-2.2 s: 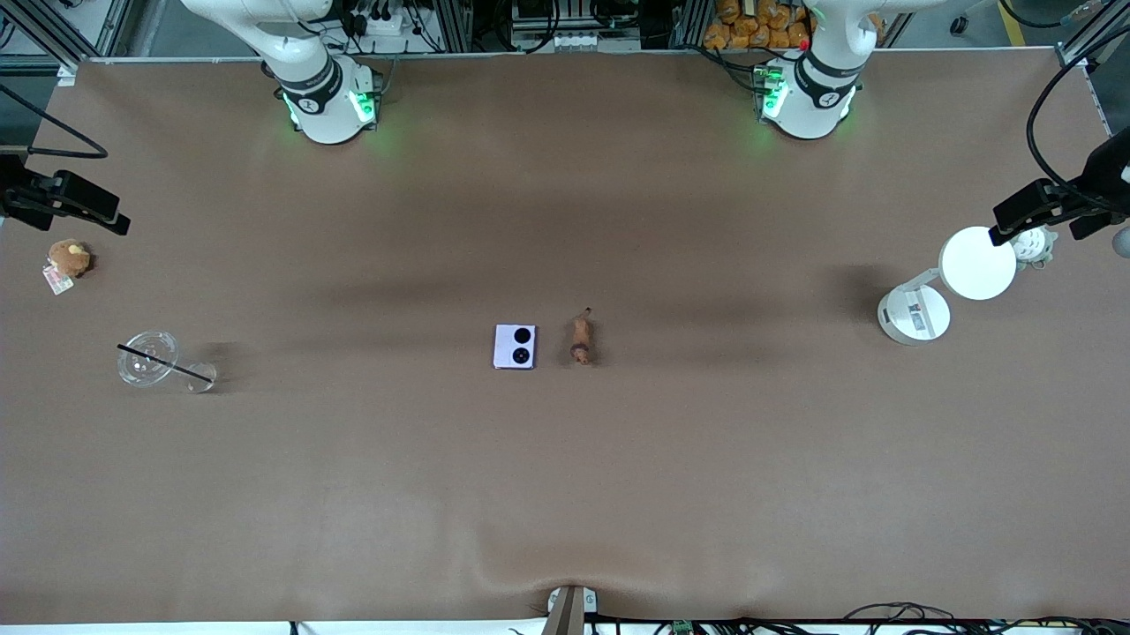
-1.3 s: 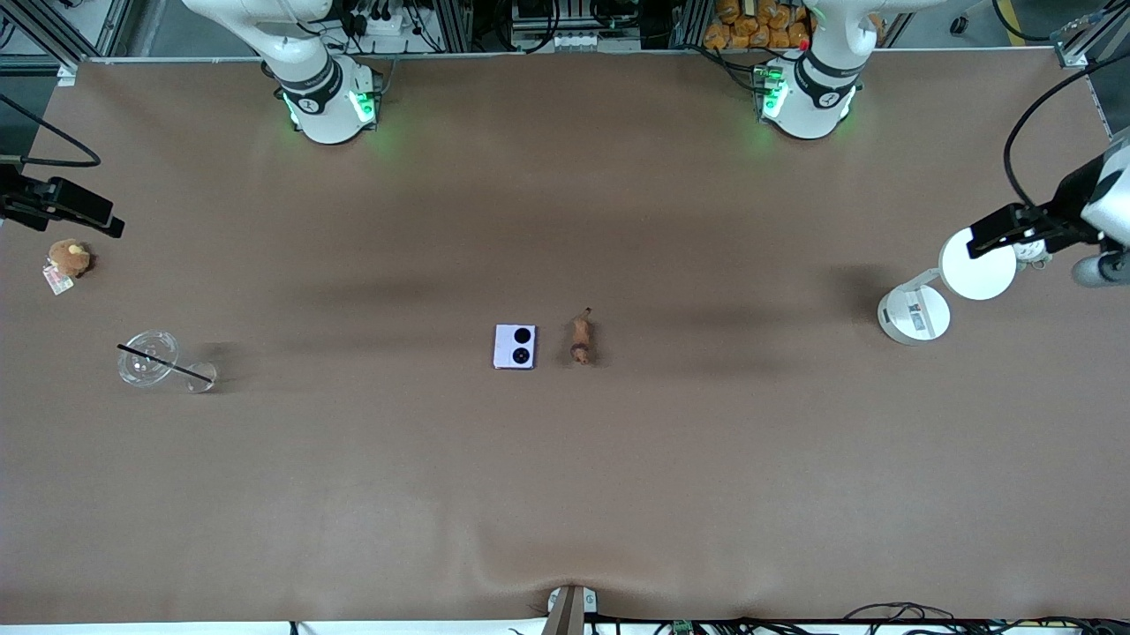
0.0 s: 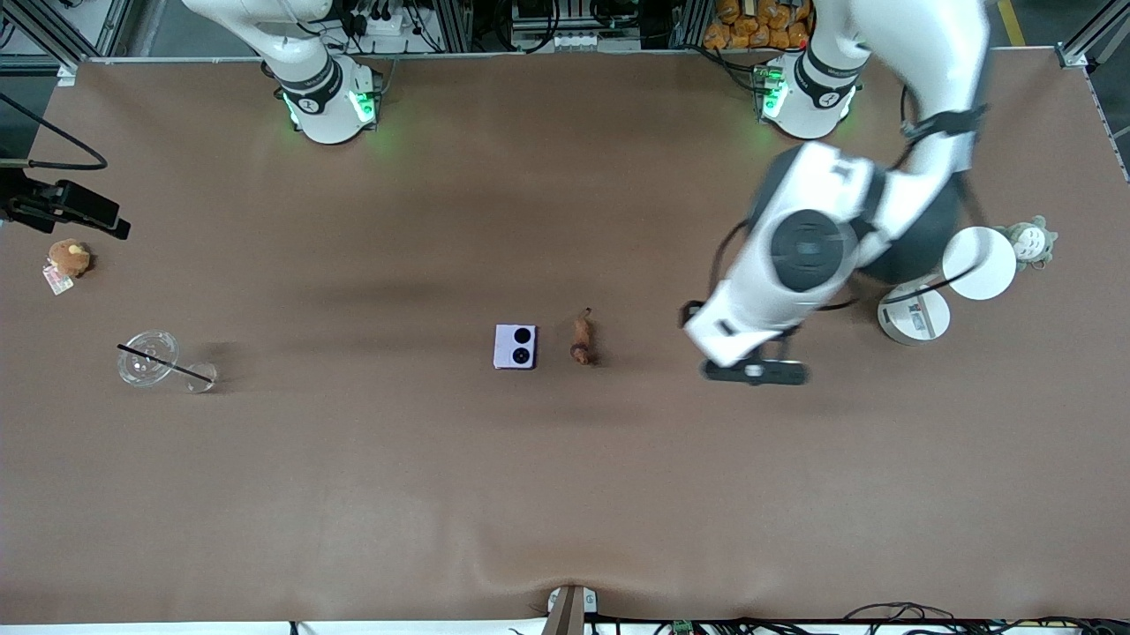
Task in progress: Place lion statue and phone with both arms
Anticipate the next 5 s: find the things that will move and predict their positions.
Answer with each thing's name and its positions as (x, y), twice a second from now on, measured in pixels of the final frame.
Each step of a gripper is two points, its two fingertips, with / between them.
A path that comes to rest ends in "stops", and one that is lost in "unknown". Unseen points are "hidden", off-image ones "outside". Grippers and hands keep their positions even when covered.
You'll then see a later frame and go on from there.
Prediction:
brown lion statue: (581, 339) (581, 339) hidden hidden hidden hidden hidden (807, 309) hidden hidden hidden
robot's left gripper: (697, 331)/(756, 333) (602, 349)/(655, 349) (559, 354)/(608, 352) (557, 350)/(604, 348) (565, 346)/(597, 345) (580, 352)/(598, 351) (682, 348)/(703, 345) (802, 311)/(823, 310) (818, 302)/(837, 301) (841, 307)/(860, 307) (833, 319)/(851, 320)
robot's right gripper: (57, 227)/(126, 232) (58, 227)/(126, 232) (89, 247)/(153, 251) (111, 261)/(173, 263) (201, 269)/(264, 268) (289, 294)/(348, 299) (376, 317)/(431, 323) (457, 340)/(507, 339) (482, 347)/(530, 347) (485, 351)/(531, 353) (489, 355)/(534, 359)

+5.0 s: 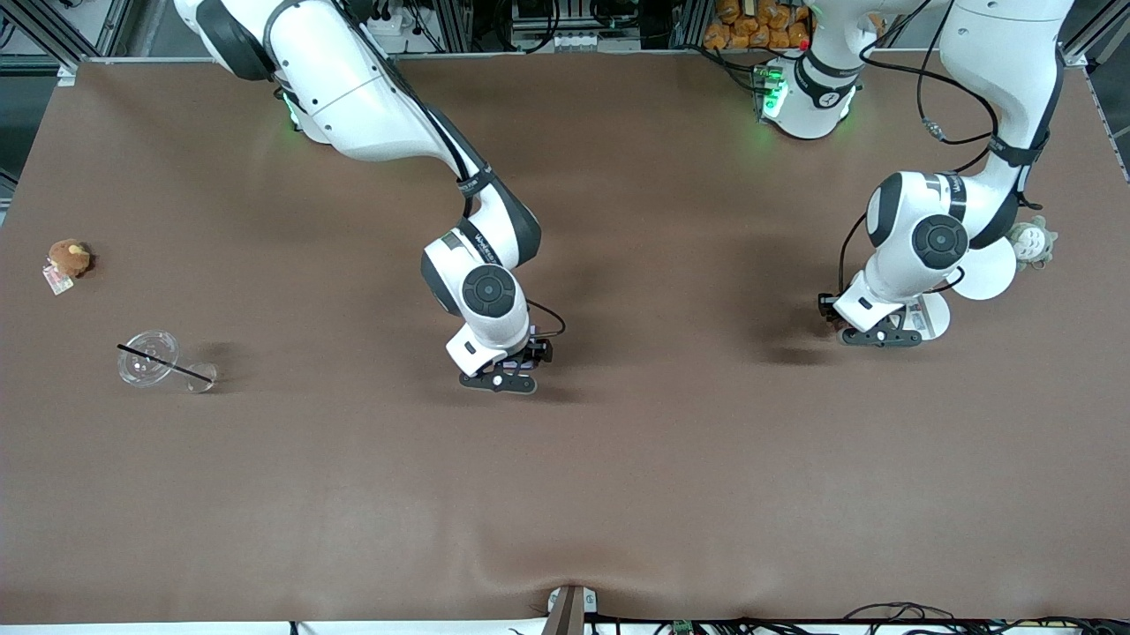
lavender flip phone: (514, 346) (514, 346) (513, 346) (430, 367) (348, 388) (273, 404) (248, 397) stops
robot's left gripper: (833, 319)/(851, 319) (829, 321)/(855, 321) (823, 317)/(872, 318) (888, 312)/(951, 310) (961, 280)/(1035, 273) (1038, 226)/(1117, 231) (1008, 237)/(1081, 242) (1010, 228)/(1084, 233) (1007, 228)/(1081, 233) stops
robot's right gripper: (489, 355)/(534, 359) (491, 353)/(535, 358) (496, 352)/(535, 358) (468, 379)/(507, 389) (334, 421)/(377, 430) (248, 411)/(291, 414) (225, 402)/(265, 407) (225, 403)/(264, 408) (222, 401)/(265, 407) (220, 405)/(265, 411) (174, 404)/(227, 405)

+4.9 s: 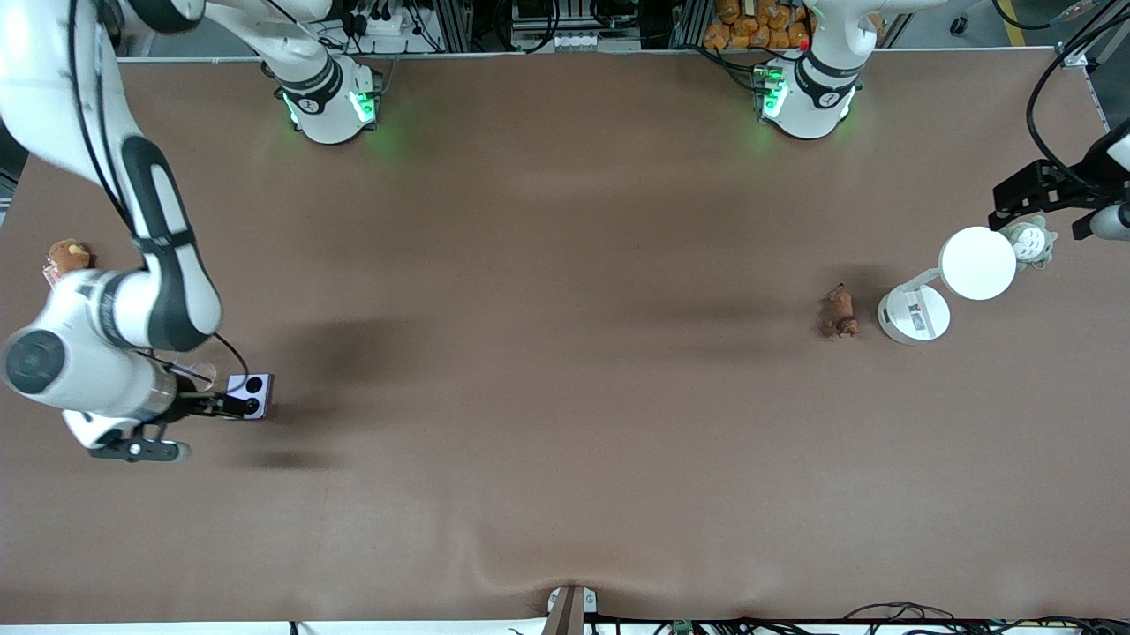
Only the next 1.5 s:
robot's left gripper: (995, 227)/(1073, 233) (1005, 227)/(1084, 232) (1005, 229)/(1083, 230) (972, 229)/(1044, 219)
robot's right gripper: (188, 410)/(239, 412) (118, 352)/(180, 351) (85, 254)/(152, 253) (69, 213)/(137, 217)

